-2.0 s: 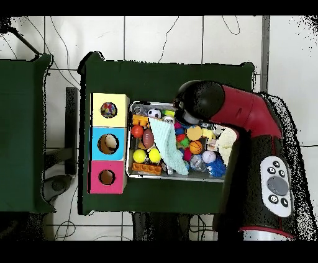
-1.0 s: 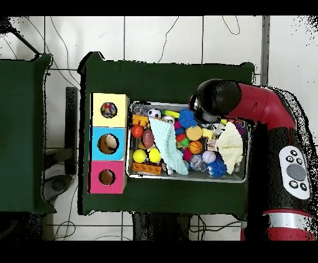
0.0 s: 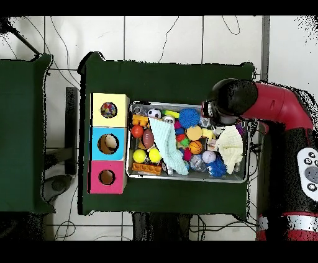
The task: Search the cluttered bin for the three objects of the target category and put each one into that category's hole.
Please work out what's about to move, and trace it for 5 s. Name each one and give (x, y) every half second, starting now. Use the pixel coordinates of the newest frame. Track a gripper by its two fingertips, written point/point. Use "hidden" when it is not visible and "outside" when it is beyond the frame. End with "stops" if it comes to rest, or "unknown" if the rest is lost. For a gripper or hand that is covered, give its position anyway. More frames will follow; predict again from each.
gripper: (217, 113)/(217, 113) (227, 111)/(238, 110) (231, 113)/(242, 112) (230, 118)/(241, 118) (223, 125)/(233, 124) (218, 130)/(228, 129) (216, 135)/(226, 132) (218, 140)/(228, 138) (225, 146)/(235, 144) (221, 152)/(230, 149) (221, 155)/(225, 153)

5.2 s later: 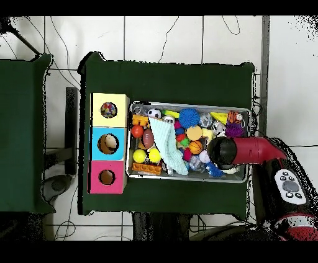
cream towel: (227, 152) (221, 148) (207, 142) (196, 137) (187, 136) stops
gripper: (222, 155)/(222, 155) (218, 151)/(218, 151) (202, 141)/(202, 141) (186, 137)/(186, 137) (175, 136)/(185, 134) (181, 129)/(191, 127) (197, 119)/(208, 117) (213, 125)/(223, 124) (223, 134)/(233, 133) (228, 139)/(238, 139) (227, 136)/(236, 136)

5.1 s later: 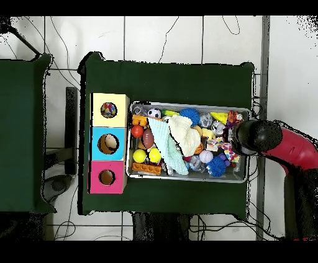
gripper: (226, 135)/(236, 136) (221, 135)/(231, 135) (214, 135)/(224, 135) (214, 146)/(223, 145) (219, 152)/(228, 151) (223, 149)/(233, 148) (228, 147)/(238, 146) (227, 147)/(236, 147) (230, 146)/(230, 146) (224, 147)/(224, 147) (213, 144)/(213, 144)

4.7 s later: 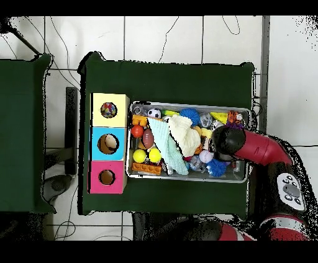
multicolored polka-dot cloth: (222, 145) hidden hidden hidden hidden (119, 112) (115, 111) (112, 110) (110, 109) (109, 108) (108, 107)
gripper: (221, 148)/(221, 148) (207, 138)/(207, 138) (185, 125)/(185, 125) (158, 117)/(158, 117) (138, 108)/(138, 108) (124, 109)/(124, 109) (115, 111)/(115, 111) (111, 113)/(111, 113) (104, 113)/(104, 113) (99, 111)/(99, 111) (100, 108)/(100, 108)

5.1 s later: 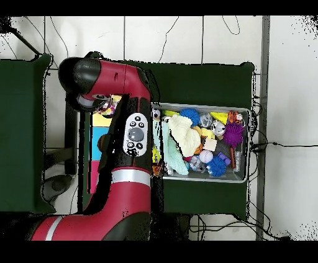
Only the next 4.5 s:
multicolored polka-dot cloth: (108, 107) (109, 107) (109, 108) (102, 115) (93, 122) (81, 126) (73, 133) (75, 125) (81, 113) (86, 111)
gripper: (100, 108)/(100, 108) (105, 110)/(105, 110) (107, 114)/(107, 114) (105, 121)/(105, 121) (97, 126)/(97, 126) (89, 129)/(89, 129) (83, 136)/(83, 136) (89, 133)/(89, 133) (93, 121)/(93, 121) (96, 114)/(96, 114)

